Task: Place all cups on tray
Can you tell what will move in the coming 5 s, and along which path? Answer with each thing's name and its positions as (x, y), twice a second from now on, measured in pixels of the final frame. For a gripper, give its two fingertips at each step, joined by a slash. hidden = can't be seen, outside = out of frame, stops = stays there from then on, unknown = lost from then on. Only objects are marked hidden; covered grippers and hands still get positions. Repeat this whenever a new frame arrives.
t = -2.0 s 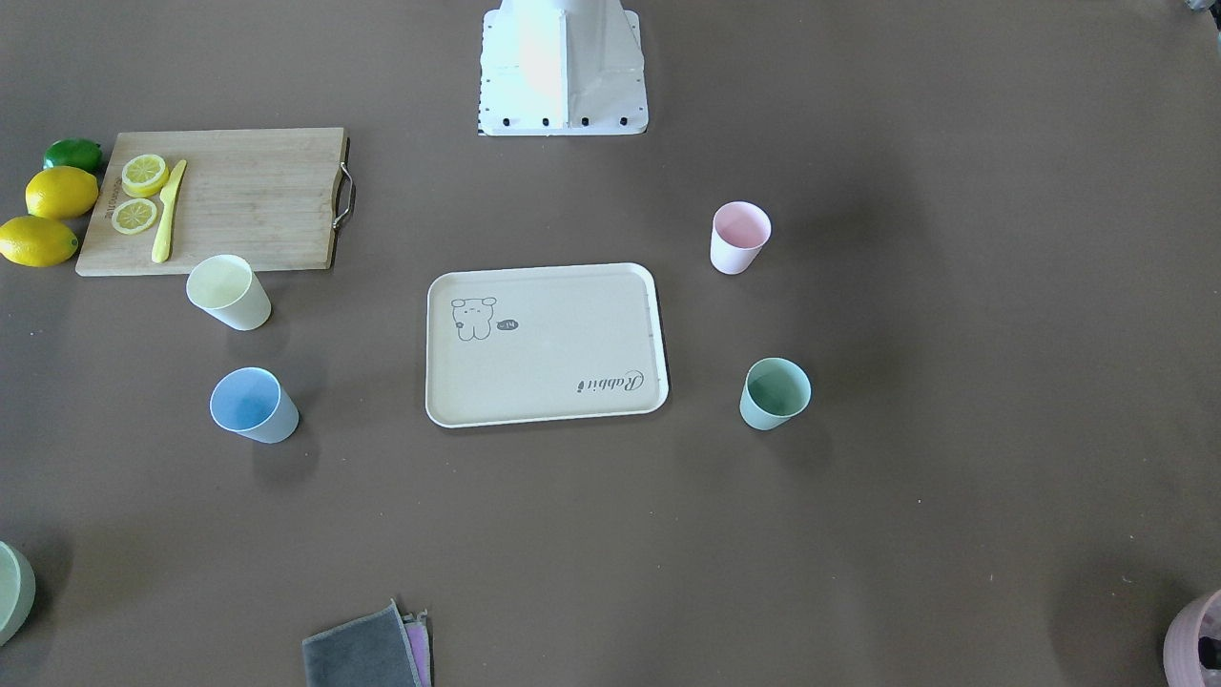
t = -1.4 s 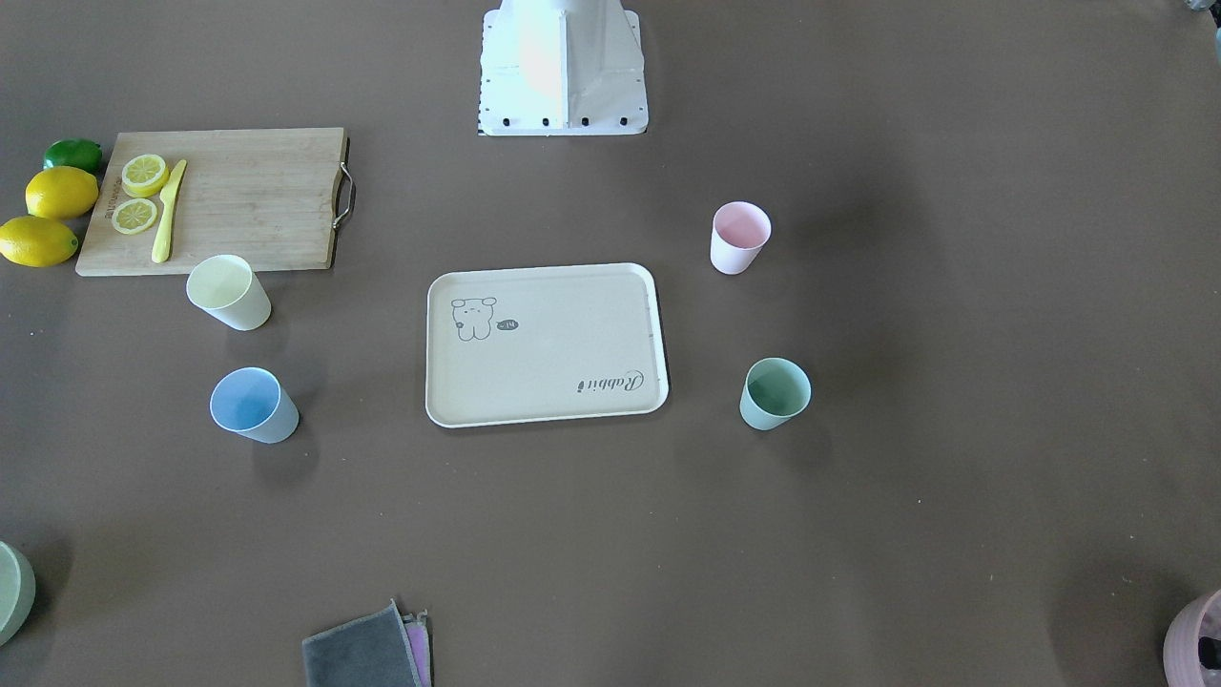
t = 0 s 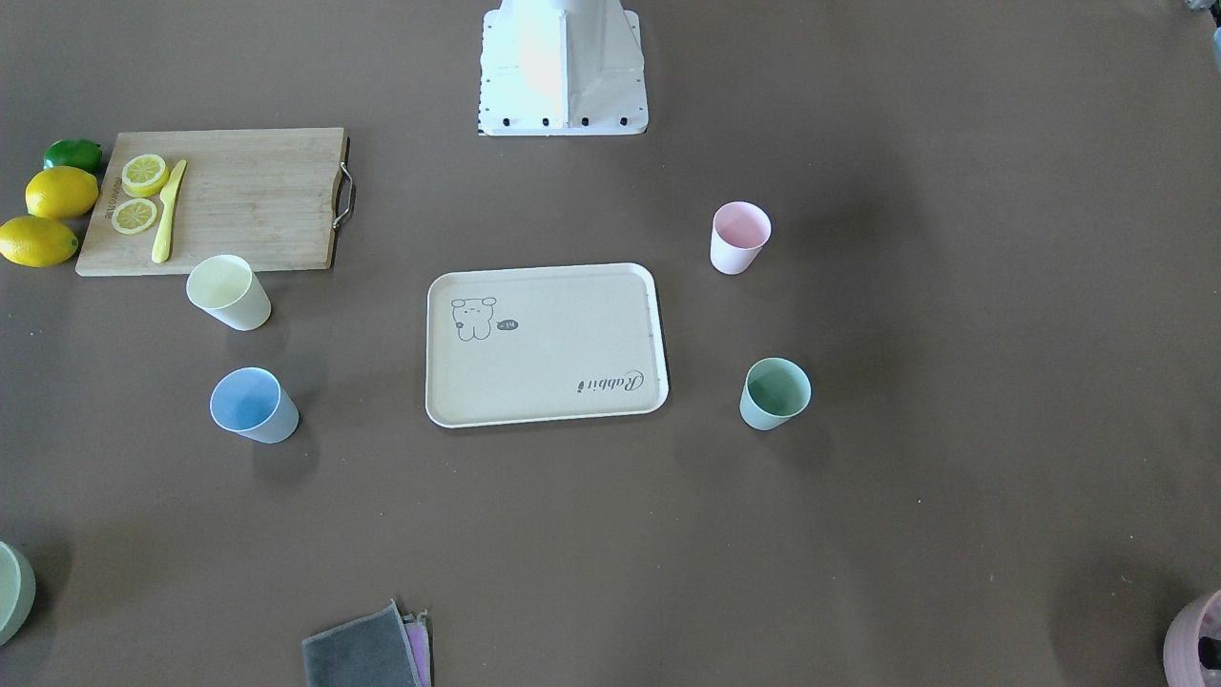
robot's left gripper: outside outside outside outside outside (1210, 302)/(1141, 302) (1068, 288)/(1006, 290) (963, 271)/(904, 274) (931, 268)/(871, 269) (906, 265)/(848, 265) (853, 261)/(796, 262)
robot's right gripper: outside outside outside outside (104, 288)/(26, 304) (217, 290)/(144, 302) (221, 287)/(150, 296) (212, 285)/(144, 292) (228, 289)/(165, 295) (226, 295)/(213, 297) (225, 297)/(223, 298)

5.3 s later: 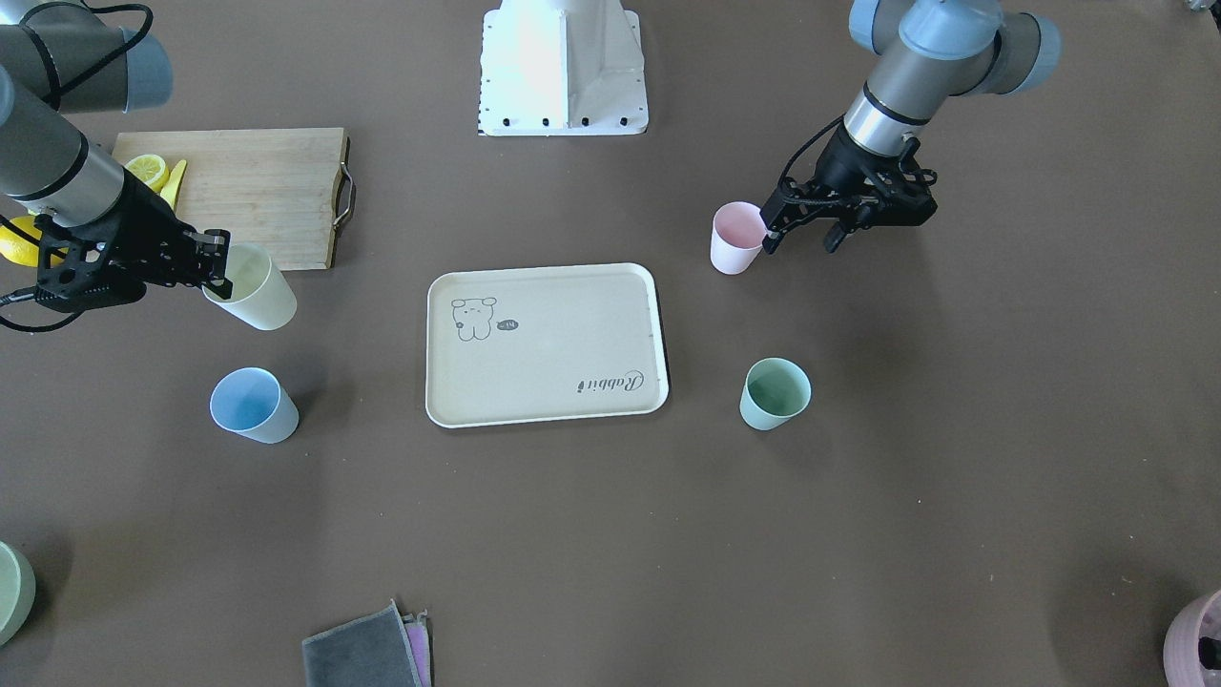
pale yellow cup: (250, 288) (290, 281) (330, 275) (378, 276) (424, 281) (459, 289) (472, 299) (481, 309) stops
pink cup: (738, 237) (738, 237) (738, 237) (735, 236) (725, 239) (697, 252) (661, 256) (624, 258) (605, 273) (610, 286) (614, 293)
robot's left gripper: (819, 255)/(763, 255) (797, 245)/(741, 244) (782, 237)/(731, 236) (763, 240)/(736, 239) (754, 249)/(753, 249) (717, 260)/(715, 261) (686, 258)/(685, 258) (644, 263)/(642, 263) (628, 280)/(626, 281) (635, 292)/(633, 293) (640, 285)/(617, 290)
robot's right gripper: (225, 297)/(222, 297) (252, 291)/(250, 291) (297, 285)/(294, 285) (372, 283)/(370, 283) (393, 292)/(390, 292) (429, 297)/(426, 297) (457, 318)/(455, 318) (467, 321)/(430, 324) (428, 328)/(353, 332) (338, 353)/(256, 354) (268, 390)/(185, 390)

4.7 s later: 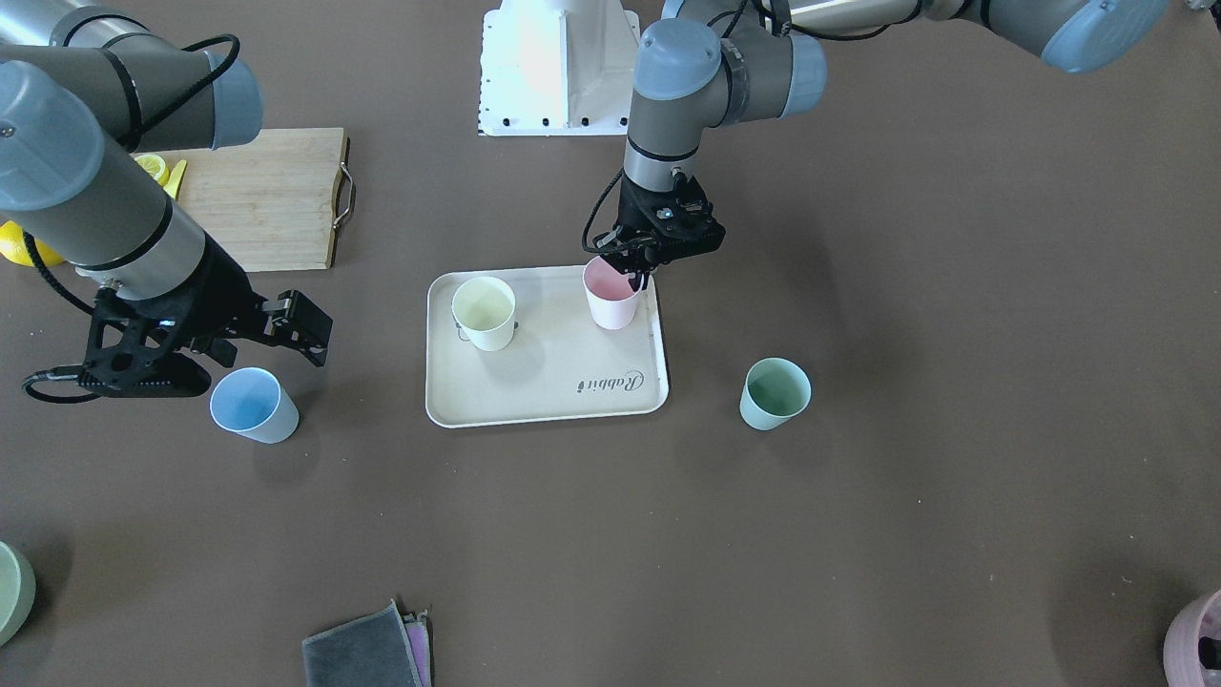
blue cup: (254, 405) (254, 405) (256, 404) (260, 404) (264, 403) (287, 393) (318, 380) (349, 366) (380, 361) (411, 356) (443, 351)
robot's left gripper: (636, 292)/(631, 293) (649, 275)/(600, 283) (656, 269)/(592, 277) (664, 273)/(600, 282) (680, 265)/(613, 273) (768, 298)/(694, 303) (844, 365)/(770, 366) (850, 403)/(780, 404) (822, 402)/(780, 403) (793, 400)/(791, 400) (788, 401)/(785, 401)
robot's right gripper: (301, 371)/(218, 372) (257, 388)/(174, 390) (264, 397)/(188, 403) (264, 413)/(203, 420) (245, 418)/(235, 419) (248, 408)/(245, 408) (279, 393)/(276, 394) (316, 384)/(313, 385) (361, 371)/(358, 371) (378, 367)/(375, 367) (415, 367)/(413, 367)

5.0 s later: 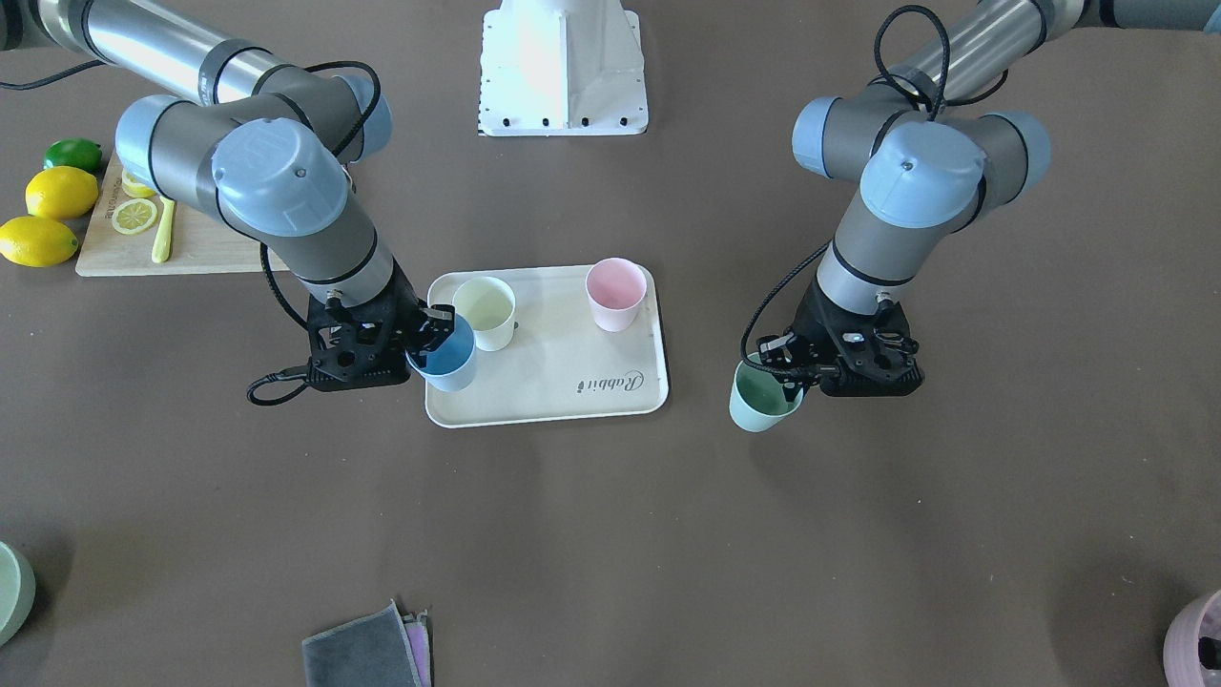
blue cup: (443, 351) (451, 359) (460, 367) (467, 374) stops
green cup: (765, 393) (716, 380) (668, 366) (625, 356) (619, 362) (613, 368) stops
robot's left gripper: (788, 401)/(785, 401) (747, 387)/(744, 387) (689, 366)/(687, 366) (645, 365)/(643, 365) (627, 372)/(624, 373) (651, 364)/(604, 368) (790, 351)/(710, 351) (1006, 372)/(925, 378) (1153, 348)/(1076, 364) outside outside
robot's right gripper: (415, 367)/(413, 367) (441, 386)/(438, 386) (458, 383)/(434, 385) (439, 394)/(365, 399) (337, 428)/(254, 433) (201, 445)/(113, 455) (1, 429)/outside outside outside outside outside

